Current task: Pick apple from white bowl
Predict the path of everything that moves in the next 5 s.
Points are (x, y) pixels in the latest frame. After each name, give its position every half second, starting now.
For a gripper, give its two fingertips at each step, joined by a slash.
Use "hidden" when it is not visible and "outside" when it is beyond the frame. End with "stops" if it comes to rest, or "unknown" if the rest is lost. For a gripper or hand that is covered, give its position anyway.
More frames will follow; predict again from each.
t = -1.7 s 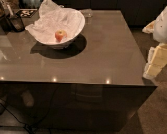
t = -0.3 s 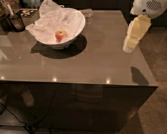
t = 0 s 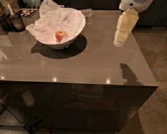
robot gripper: (118, 45)/(117, 40) (112, 41)/(112, 36) (100, 34)/(100, 30) (90, 28)/(91, 24) (85, 25)/(86, 21) (71, 26)/(72, 22) (65, 27)/(67, 23) (63, 30)/(65, 26) (61, 35)/(64, 31) (60, 37)/(65, 33) (59, 40)/(67, 34)

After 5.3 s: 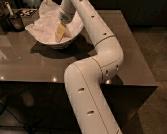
robot gripper: (57, 41)/(69, 35) (58, 42)/(69, 35) (58, 42)/(69, 36) (59, 42)/(69, 37) (60, 42)/(69, 37) (61, 41)/(66, 37) (62, 41)/(64, 37) (61, 40)/(64, 36) (58, 38)/(61, 34) stops

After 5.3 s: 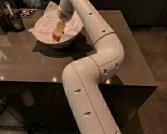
red-yellow apple: (58, 35) (60, 35) (63, 35) stops
robot gripper: (57, 36)/(60, 33) (57, 37)/(63, 33) (56, 38)/(65, 33) (57, 39)/(67, 33) (59, 39)/(69, 34) (60, 38)/(70, 34) (60, 37)/(70, 32) (58, 39)/(69, 34) (57, 40)/(68, 36) (56, 42)/(67, 37) (57, 43)/(67, 38)

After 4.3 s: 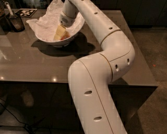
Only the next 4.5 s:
red-yellow apple: (64, 36) (64, 36) (64, 36) (63, 36) (63, 36) (62, 34) (61, 33) (60, 31) (58, 27) (55, 22)
robot gripper: (56, 41)/(67, 37) (56, 42)/(67, 38) (57, 42)/(67, 38) (57, 42)/(66, 38) (57, 41)/(65, 37) (55, 38)/(64, 34) (54, 36)/(63, 33) (53, 35)/(62, 31) (51, 31)/(60, 27) (48, 26)/(57, 22)

